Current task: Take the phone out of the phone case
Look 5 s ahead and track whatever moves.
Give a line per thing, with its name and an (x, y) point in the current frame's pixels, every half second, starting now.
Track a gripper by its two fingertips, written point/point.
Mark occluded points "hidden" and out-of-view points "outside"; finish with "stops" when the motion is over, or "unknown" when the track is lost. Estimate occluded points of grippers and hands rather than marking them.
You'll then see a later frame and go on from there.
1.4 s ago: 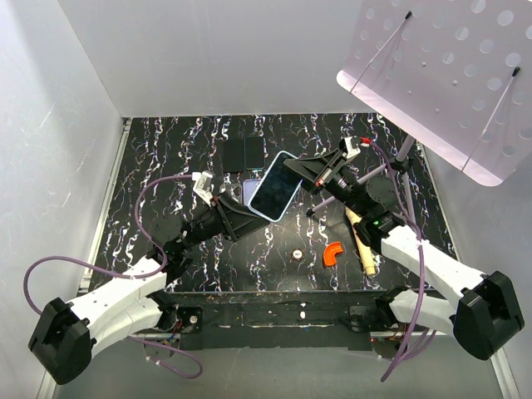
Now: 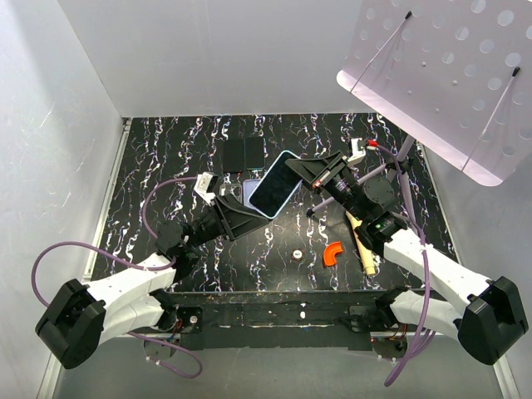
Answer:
black smartphone: (276, 185) (278, 189) (281, 194) (282, 197) (283, 193) (283, 187) (281, 183) (280, 182) (279, 181) (279, 196) (280, 206)
light blue phone case: (276, 185) (278, 189) (281, 194) (282, 197) (283, 193) (283, 187) (281, 183) (280, 183) (279, 182) (279, 196) (280, 206)
robot's left gripper: (272, 217)/(268, 219) (273, 214)/(273, 214) (277, 223)/(277, 223) (275, 231)/(275, 231) (275, 224)/(275, 224) (273, 216)/(273, 216) (269, 206)/(269, 208) (267, 203)/(267, 206) (265, 202)/(266, 204) (253, 216)/(256, 230) (257, 216)/(260, 223)
robot's right gripper: (287, 160)/(287, 161) (287, 159)/(287, 160) (290, 170)/(291, 170) (290, 190)/(290, 190) (291, 182)/(291, 182) (291, 175)/(291, 176) (289, 172)/(289, 173) (290, 172)/(289, 174) (288, 172)/(287, 173) (281, 187)/(281, 188) (287, 192)/(287, 193)

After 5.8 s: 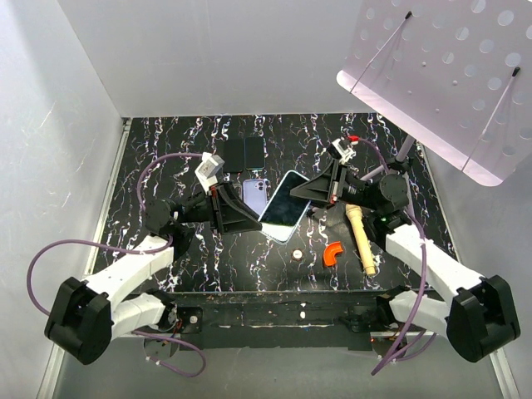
black smartphone: (285, 207) (288, 207) (286, 203) (285, 200) (284, 201) (284, 200) (286, 198) (287, 197) (286, 194) (283, 191) (281, 189)
light blue phone case: (285, 207) (288, 207) (286, 203) (285, 200) (284, 201) (284, 200) (286, 198) (287, 197) (286, 194) (283, 191) (281, 189)
robot's left gripper: (265, 224)/(263, 226) (268, 225)/(265, 229) (267, 216)/(261, 232) (267, 222)/(265, 229) (269, 226)/(267, 230) (271, 225)/(267, 228) (273, 222)/(270, 226) (274, 220)/(272, 226) (272, 218)/(271, 226) (261, 217)/(260, 228) (261, 204)/(261, 207)
robot's right gripper: (290, 191)/(289, 192) (292, 190)/(291, 191) (291, 186)/(290, 187) (288, 180)/(288, 181) (291, 183)/(290, 184) (288, 183)/(287, 184) (291, 180)/(290, 181) (290, 180)/(288, 181) (288, 176)/(287, 177) (285, 170)/(284, 171) (284, 171)/(283, 173)

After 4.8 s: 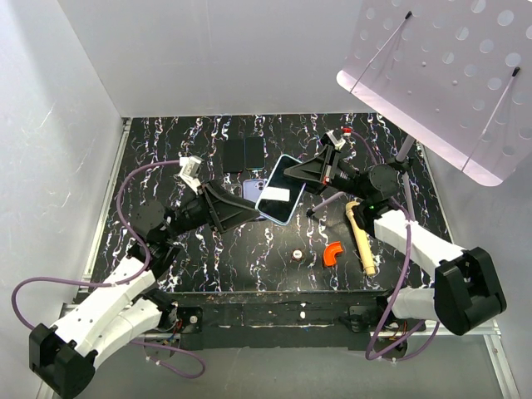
black smartphone: (281, 190) (281, 189) (283, 188) (286, 183) (289, 176) (284, 187) (282, 194) (284, 197) (287, 199) (290, 195) (287, 187)
light blue phone case: (281, 190) (281, 189) (283, 188) (286, 184) (288, 177) (284, 187) (282, 194) (284, 197) (287, 199) (290, 195) (287, 187)
robot's left gripper: (260, 206)/(259, 210) (261, 203)/(260, 207) (264, 208)/(264, 210) (264, 210)/(264, 213) (271, 199)/(271, 201) (257, 218)/(263, 227) (256, 211)/(258, 217) (259, 212)/(262, 213) (271, 219)/(275, 217) (283, 212)/(283, 210) (284, 208)/(283, 207)
robot's right gripper: (284, 171)/(283, 173) (284, 171)/(283, 172) (285, 171)/(284, 172) (287, 170)/(286, 171) (292, 156)/(291, 158) (283, 169)/(282, 170) (280, 175)/(280, 176) (280, 177)/(280, 178) (281, 179)/(281, 180) (284, 173)/(284, 173) (283, 177)/(285, 179)

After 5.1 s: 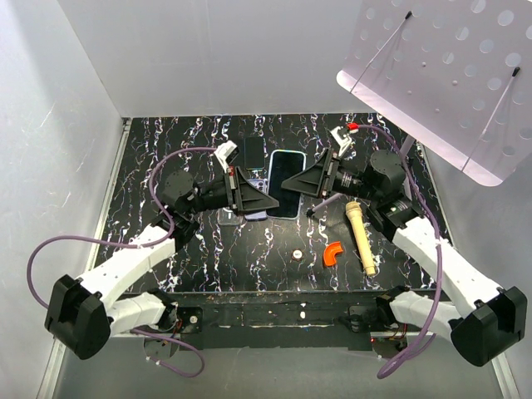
black smartphone: (286, 185) (280, 180) (273, 175) (270, 171) (269, 169) (264, 169) (244, 182) (202, 162) (205, 153) (212, 155) (214, 156)
light blue phone case: (286, 185) (280, 180) (273, 175) (270, 172) (269, 170) (268, 169) (286, 190) (291, 190) (296, 200) (294, 203) (291, 204)
robot's left gripper: (279, 202)/(279, 202) (268, 191)/(268, 190) (268, 190)/(268, 189) (268, 188)/(268, 188) (267, 187)/(267, 186) (266, 187)/(266, 186) (241, 197)/(243, 197) (200, 175)/(201, 174) (207, 159)/(208, 159) (211, 164)/(213, 163) (206, 168)/(215, 163)
robot's right gripper: (283, 182)/(286, 185) (290, 194)/(292, 194) (287, 198)/(288, 198) (286, 203)/(288, 203) (283, 197)/(284, 198) (281, 191)/(281, 191) (300, 209)/(300, 209) (306, 213)/(306, 213) (311, 224)/(311, 224) (308, 225)/(308, 225) (306, 226)/(306, 226)

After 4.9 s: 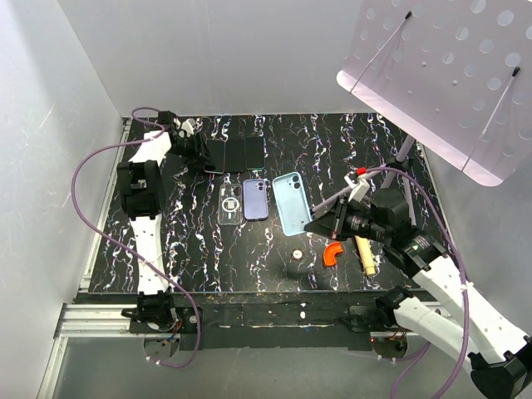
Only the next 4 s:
light blue phone case: (293, 204) (264, 207) (217, 207) (203, 206) (204, 210) stops
robot's left gripper: (207, 168)/(214, 164) (183, 174)/(207, 164) (187, 162)/(214, 153) (182, 174)/(210, 166) (183, 174)/(210, 167) (183, 175)/(211, 168) (184, 176)/(211, 168) (188, 183)/(214, 176) (201, 201)/(225, 198)
robot's right gripper: (307, 226)/(307, 226) (281, 232)/(281, 232) (224, 223)/(224, 223) (209, 219)/(209, 219) (210, 223)/(211, 223) (207, 218)/(216, 226) (204, 220)/(215, 228) (236, 214)/(252, 217) (324, 220)/(343, 224)

